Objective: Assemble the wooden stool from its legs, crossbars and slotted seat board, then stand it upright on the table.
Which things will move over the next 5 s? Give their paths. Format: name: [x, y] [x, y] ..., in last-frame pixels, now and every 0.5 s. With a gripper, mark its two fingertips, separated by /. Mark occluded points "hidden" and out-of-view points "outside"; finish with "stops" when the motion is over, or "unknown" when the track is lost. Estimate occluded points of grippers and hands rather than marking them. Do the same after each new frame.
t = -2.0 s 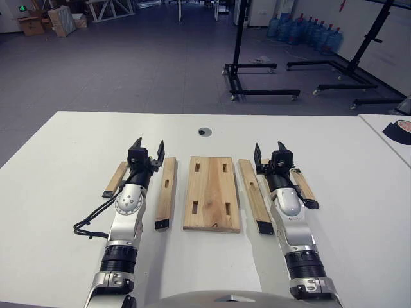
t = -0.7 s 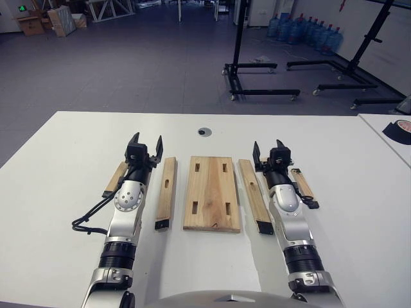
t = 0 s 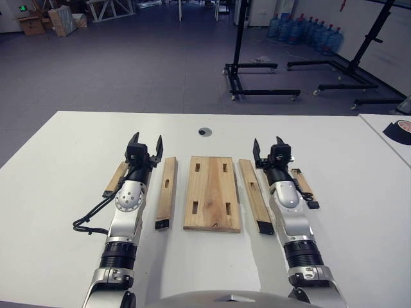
short wooden crossbar: [304, 188] [304, 188] [304, 187] [284, 173] [213, 144] [205, 138] [200, 149] [196, 147] [170, 145] [135, 158] [127, 163]
left gripper: [139, 132]/[161, 135] [137, 135]/[160, 138] [136, 138]/[158, 139] [146, 143]/[162, 139] [184, 142]/[190, 139] [193, 135]/[199, 132] [195, 135]/[200, 131] [188, 134]/[193, 132] [162, 132]/[167, 130] [128, 139]/[136, 143] [120, 142]/[130, 148]
right gripper: [255, 138]/[277, 136] [303, 177]/[324, 178] [299, 189]/[315, 189] [280, 177]/[292, 177] [214, 153]/[222, 145] [206, 149]/[215, 139] [201, 158]/[208, 148] [204, 158]/[211, 147] [213, 156]/[225, 143] [232, 145]/[254, 138] [232, 144]/[255, 137]

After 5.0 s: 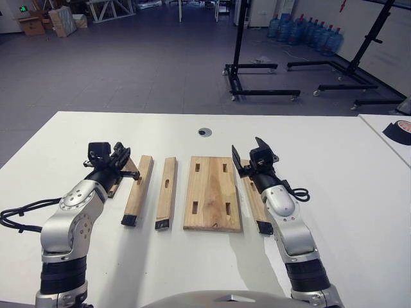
short wooden crossbar: [127, 163] [129, 168] [127, 173] [127, 172] [126, 171] [126, 171] [126, 171] [126, 171] [127, 171] [126, 171] [127, 164]
wooden stool leg: [138, 190] [135, 191] [130, 194] [130, 194] [130, 194] [130, 194] [130, 194] [130, 194] [130, 194] [131, 194] [139, 187]
left gripper: [120, 142]/[130, 148] [122, 149]/[131, 154] [121, 154]/[129, 158] [119, 146]/[129, 149] [115, 134]/[128, 134] [119, 131]/[131, 130] [123, 127]/[135, 126] [128, 124]/[145, 126] [116, 196]/[138, 196] [120, 199]/[138, 199] [128, 197]/[141, 198]
right gripper: [232, 144]/[255, 137] [236, 143]/[259, 135] [242, 141]/[265, 132] [243, 137]/[267, 129] [242, 137]/[266, 128] [242, 139]/[265, 130] [243, 141]/[265, 132] [253, 144]/[277, 135] [252, 153]/[275, 145] [247, 154]/[271, 146] [243, 149]/[265, 142]

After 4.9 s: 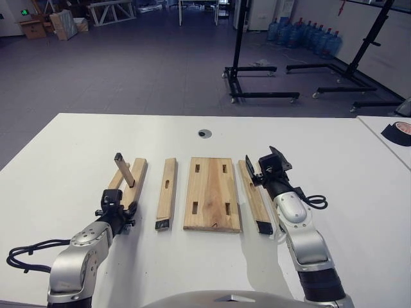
short wooden crossbar: [125, 170] [137, 139] [151, 129] [167, 142] [178, 145] [208, 116] [211, 130] [211, 143] [213, 149] [214, 152] [212, 154]
wooden stool leg: [132, 194] [167, 160] [193, 151] [205, 167] [212, 169] [234, 128] [236, 137] [240, 148] [243, 152] [244, 155] [241, 157]
slotted wooden seat board: [212, 193] [212, 193] [212, 193] [212, 193] [212, 193] [212, 193] [212, 193] [208, 201] [207, 208] [206, 211] [203, 215]
left gripper: [122, 201]/[136, 201] [151, 180]/[162, 184] [173, 175]/[181, 184] [182, 188]/[188, 199] [189, 190]/[191, 199] [180, 179]/[187, 182] [178, 179]/[189, 182] [181, 182]/[193, 187] [185, 190]/[198, 196] [189, 196]/[202, 205] [190, 198]/[204, 208]
right gripper: [246, 155]/[270, 146] [232, 127]/[246, 123] [219, 125]/[221, 122] [215, 146]/[208, 142] [219, 147]/[216, 144] [229, 124]/[239, 116] [228, 139]/[235, 126] [231, 149]/[235, 135] [235, 151]/[237, 139] [237, 155]/[239, 143] [235, 157]/[237, 146]

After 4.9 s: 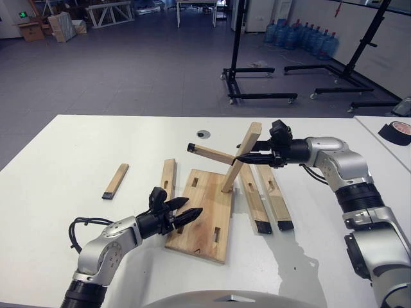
wooden stool leg: [275, 194] [275, 194] [275, 194] [275, 194] [275, 194] [275, 194] [294, 108] [227, 161] [206, 192] [197, 187] [187, 178]
left gripper: [189, 198]/[203, 209] [193, 197]/[207, 207] [192, 195]/[206, 205] [191, 194]/[204, 201] [181, 183]/[195, 190] [170, 173]/[186, 178] [171, 166]/[185, 172] [184, 165]/[184, 177] [191, 164]/[188, 178] [186, 160]/[185, 171] [178, 155]/[179, 163]
right gripper: [235, 157]/[237, 146] [234, 157]/[235, 147] [231, 157]/[232, 147] [231, 173]/[238, 160] [251, 187]/[265, 179] [271, 201]/[292, 199] [288, 125]/[298, 127] [240, 187]/[245, 175] [223, 218]/[227, 202] [221, 221]/[224, 203] [220, 221]/[222, 202]

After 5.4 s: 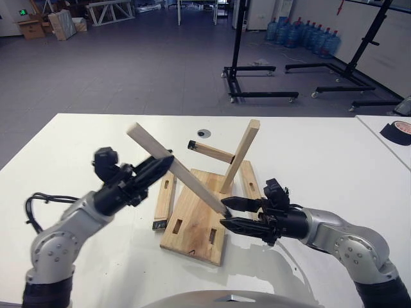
short wooden crossbar: [211, 151] [213, 153] [214, 154] [218, 157] [220, 158] [225, 159] [225, 151] [223, 144] [218, 146] [207, 152] [197, 160]
wooden stool leg: [240, 156] [241, 157] [243, 158] [247, 155] [248, 155] [254, 157] [253, 149] [250, 142] [245, 144] [235, 149] [227, 158]
wooden stool leg: [179, 170] [163, 165] [147, 160] [150, 163] [165, 164] [175, 166] [173, 163] [173, 158] [174, 157] [170, 160] [160, 164]
slotted wooden seat board: [198, 216] [202, 218] [205, 219] [225, 223] [232, 225] [233, 227] [230, 215] [228, 205] [225, 208] [215, 216] [203, 227]
left gripper: [172, 151]/[174, 157] [157, 148]/[161, 154] [142, 145]/[147, 151] [147, 149]/[153, 156] [163, 151]/[170, 160] [175, 154]/[181, 166] [173, 151]/[180, 163] [173, 147]/[180, 159] [174, 146]/[181, 158] [170, 148]/[176, 160] [162, 153]/[167, 167]
right gripper: [220, 221]/[221, 200] [222, 234]/[220, 208] [223, 246]/[220, 216] [248, 239]/[239, 209] [245, 253]/[237, 222] [235, 269]/[228, 235] [238, 233]/[237, 204] [244, 195]/[249, 173] [241, 181]/[249, 163] [229, 186]/[235, 164] [221, 195]/[227, 172]

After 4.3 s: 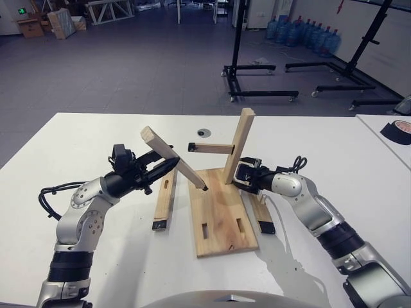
short wooden crossbar: [211, 148] [201, 157] [191, 165] [187, 172] [187, 173] [188, 173] [189, 172] [190, 171] [194, 171] [199, 172] [205, 174]
wooden stool leg: [238, 146] [230, 155] [222, 164] [216, 166] [218, 167] [218, 167] [219, 165] [220, 165] [224, 164] [229, 164] [235, 164]
wooden stool leg: [173, 158] [164, 162] [155, 167] [160, 178] [155, 183] [155, 180] [158, 176] [161, 175] [164, 175] [170, 176] [177, 177]
slotted wooden seat board: [220, 211] [208, 223] [196, 234] [205, 240] [209, 242] [209, 242] [210, 240] [211, 239] [213, 237] [218, 236] [222, 236]
left gripper: [173, 146]/[180, 158] [165, 151]/[171, 164] [157, 156]/[162, 171] [164, 165]/[166, 181] [158, 169]/[162, 184] [156, 165]/[160, 177] [159, 161]/[163, 172] [163, 159]/[166, 171] [166, 161]/[171, 173] [172, 162]/[178, 175] [179, 163]/[184, 177]
right gripper: [232, 182]/[239, 161] [224, 191]/[230, 169] [216, 200]/[222, 177] [214, 202]/[218, 179] [216, 203]/[220, 180] [216, 205]/[221, 182] [217, 204]/[221, 181] [215, 197]/[220, 173] [202, 165]/[213, 134] [195, 161]/[202, 131] [189, 164]/[190, 138]

